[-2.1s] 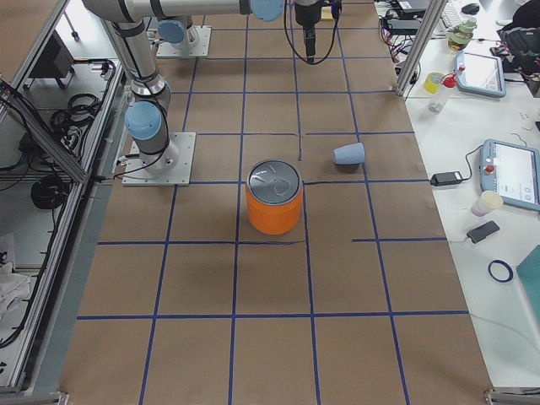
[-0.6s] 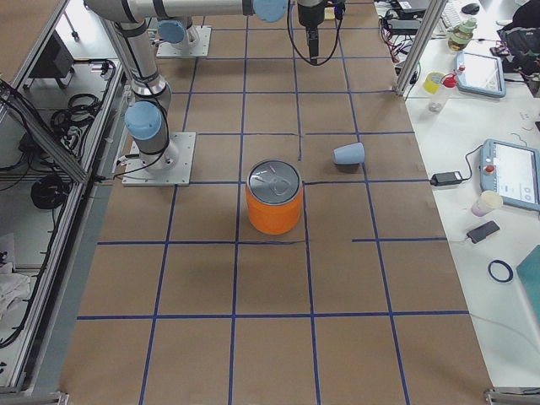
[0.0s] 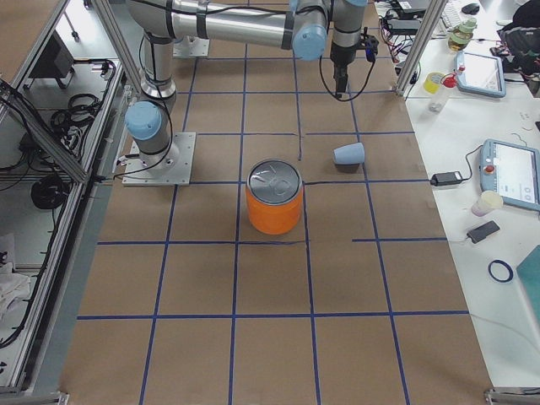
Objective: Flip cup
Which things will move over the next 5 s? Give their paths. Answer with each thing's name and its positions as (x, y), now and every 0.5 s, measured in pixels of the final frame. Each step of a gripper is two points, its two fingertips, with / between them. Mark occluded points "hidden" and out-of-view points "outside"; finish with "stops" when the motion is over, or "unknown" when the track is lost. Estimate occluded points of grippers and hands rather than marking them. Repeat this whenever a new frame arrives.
light blue cup: (349, 154) (349, 154) (349, 154) (350, 148) (351, 137) (344, 112) (333, 82) (323, 70) (318, 73) (313, 77) (314, 76)
robot's right gripper: (336, 79)/(338, 96) (353, 128)/(356, 146) (355, 148)/(359, 166) (351, 150)/(355, 168) (354, 143)/(358, 159) (345, 101)/(355, 114) (325, 71)/(341, 76) (314, 71)/(330, 68) (303, 81)/(319, 77) (302, 81)/(319, 76) (302, 68)/(321, 63)

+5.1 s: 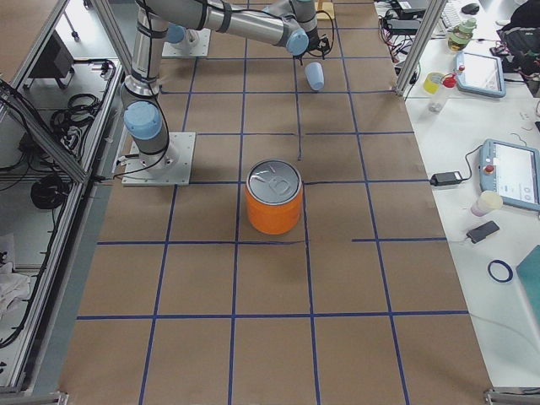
light blue cup: (314, 76) (314, 76) (314, 76) (314, 76) (314, 76) (314, 76) (314, 76) (318, 70) (324, 60) (330, 51) (330, 44)
robot's left gripper: outside outside (310, 20)/(314, 24) (315, 45)/(321, 45) (315, 59)/(320, 57) (315, 64)/(322, 61) (315, 68)/(323, 64) (318, 69)/(322, 68) (323, 64)/(324, 64) (337, 42)/(338, 42) (335, 30)/(336, 30)
robot's right gripper: (302, 65)/(322, 60) (310, 59)/(333, 57) (311, 53)/(334, 56) (304, 51)/(321, 62) (296, 50)/(306, 63) (298, 45)/(300, 61) (304, 42)/(304, 60) stops

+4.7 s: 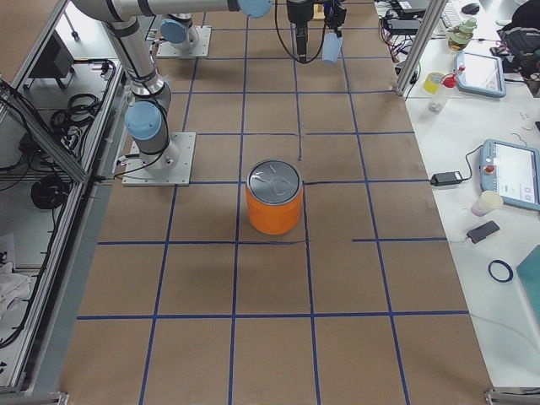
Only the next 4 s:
light blue cup: (332, 47) (329, 42) (327, 37) (324, 32) stops
robot's left gripper: (338, 38)/(339, 38) (332, 28)/(332, 28) (327, 28)/(327, 29) (329, 29)/(329, 29) (327, 23)/(328, 30) (315, 9)/(318, 19) outside/(294, 1) outside outside

